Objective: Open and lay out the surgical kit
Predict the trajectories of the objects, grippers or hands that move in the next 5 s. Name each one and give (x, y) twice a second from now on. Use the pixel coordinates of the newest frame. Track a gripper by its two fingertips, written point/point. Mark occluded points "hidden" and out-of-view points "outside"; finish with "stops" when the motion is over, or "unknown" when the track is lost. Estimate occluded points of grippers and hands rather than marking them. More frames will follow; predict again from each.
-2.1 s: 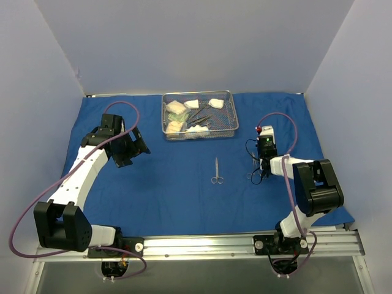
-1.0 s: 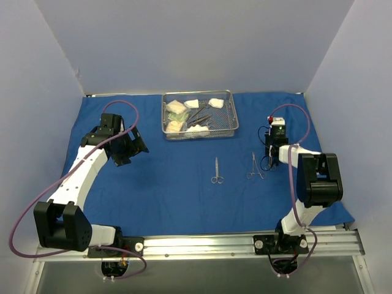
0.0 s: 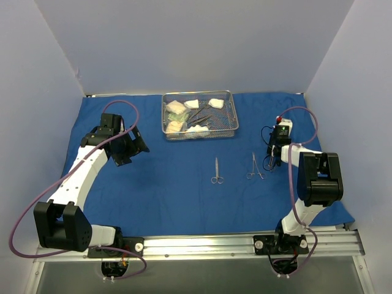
slim steel scissors: (272, 160) (270, 161) (266, 166) (264, 165) (251, 158) (227, 167) (203, 176) (197, 178) stops
robot's right gripper: (274, 151)/(274, 151) (272, 152)/(272, 152) (266, 154)/(267, 154) (265, 155)/(266, 155) (249, 145)/(250, 144) (200, 160)/(200, 160) (197, 162)/(197, 162) (186, 166)/(189, 165) (192, 166)/(196, 165) (190, 162)/(194, 161) (190, 180)/(195, 177)

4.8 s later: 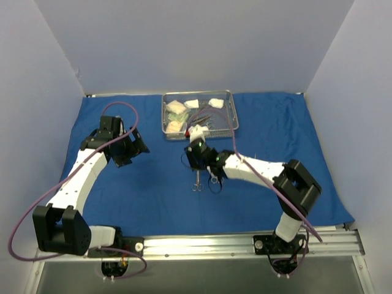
robot's right gripper: (193, 163)/(198, 161) (193, 186)/(198, 182) (197, 191)/(201, 187) (199, 188)/(203, 185) (200, 187)/(204, 184) (236, 158)/(242, 158) (257, 161)/(262, 162) (252, 161)/(256, 161) (252, 162)/(253, 162) (246, 164)/(247, 164) (243, 163)/(248, 163)

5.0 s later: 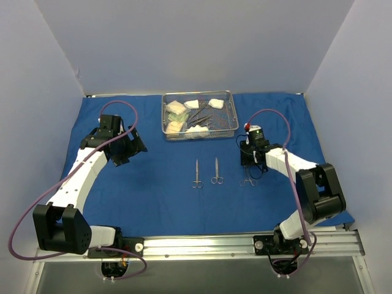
robot's left gripper: (129, 160)/(147, 150) (135, 147)/(152, 136) (150, 134)/(166, 125) (160, 136)/(177, 129) (160, 137)/(177, 130) stops
robot's right gripper: (243, 162)/(249, 162) (221, 119)/(240, 114) (204, 114)/(217, 102) (196, 112)/(208, 102) (193, 109)/(209, 104) (202, 109)/(210, 109) (208, 109)/(209, 110) (207, 109)/(207, 110) (204, 111)/(208, 112) (210, 114)/(212, 115) (213, 112)/(214, 113)

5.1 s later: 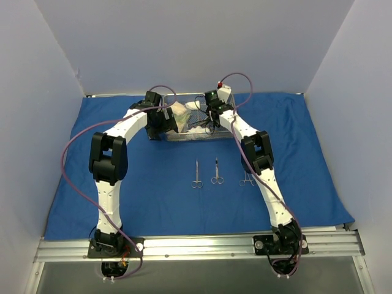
wider steel scissors: hidden hidden hidden hidden hidden hidden hidden (206, 92) (203, 108) (197, 137) (192, 165)
robot's left gripper: (162, 139)/(178, 132) (161, 138)/(178, 131) (162, 138)/(178, 131) (162, 138)/(178, 131) (162, 138)/(179, 131) (162, 138)/(179, 131) (162, 138)/(179, 131) (162, 133)/(179, 126) (155, 129)/(172, 123) (168, 149)/(180, 146) (175, 167)/(186, 165)
robot's right gripper: (213, 112)/(214, 113) (213, 113)/(213, 113) (213, 108)/(213, 108) (210, 115)/(215, 116) (210, 117)/(211, 117) (208, 113)/(209, 113) (209, 100)/(209, 100) (209, 103)/(210, 103) (210, 113)/(210, 113) (205, 150)/(204, 149) (198, 162)/(198, 162)

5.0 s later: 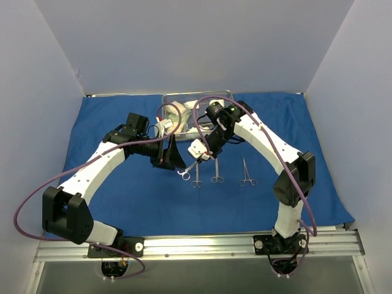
wider steel scissors: (191, 167) (192, 167) (192, 167) (192, 168) (188, 168) (181, 170) stops
robot's left gripper: (176, 169)/(186, 167) (183, 178)/(190, 177) (187, 181)/(189, 181) (190, 182)/(190, 182) (184, 185)/(184, 185) (181, 180)/(181, 180) (182, 182)/(182, 182) (183, 181)/(183, 181) (177, 185)/(185, 180) (172, 186)/(178, 183) (171, 185)/(178, 182)
robot's right gripper: (198, 162)/(198, 162) (197, 163)/(197, 162) (197, 164)/(197, 163) (198, 163)/(194, 159) (200, 154)/(196, 130) (218, 118)/(239, 108) (223, 119)/(245, 112) (224, 121)/(246, 113) stops

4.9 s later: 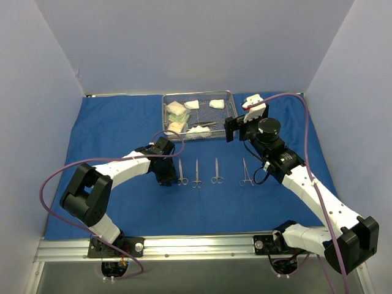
robot's left gripper: (171, 185)/(177, 182) (171, 185)/(178, 182) (170, 187)/(177, 187) (168, 187)/(176, 186) (170, 182)/(178, 181) (170, 184)/(178, 183) (171, 185)/(177, 184) (169, 187)/(175, 186) (160, 187)/(179, 185) (137, 155)/(158, 148) (114, 157)/(133, 146)
robot's right gripper: (225, 124)/(247, 115) (226, 125)/(248, 116) (226, 125)/(248, 116) (226, 125)/(248, 116) (226, 125)/(248, 116) (226, 125)/(248, 117) (226, 125)/(248, 117) (226, 125)/(248, 117) (225, 126)/(247, 117) (220, 112)/(242, 106) (203, 101)/(222, 96)

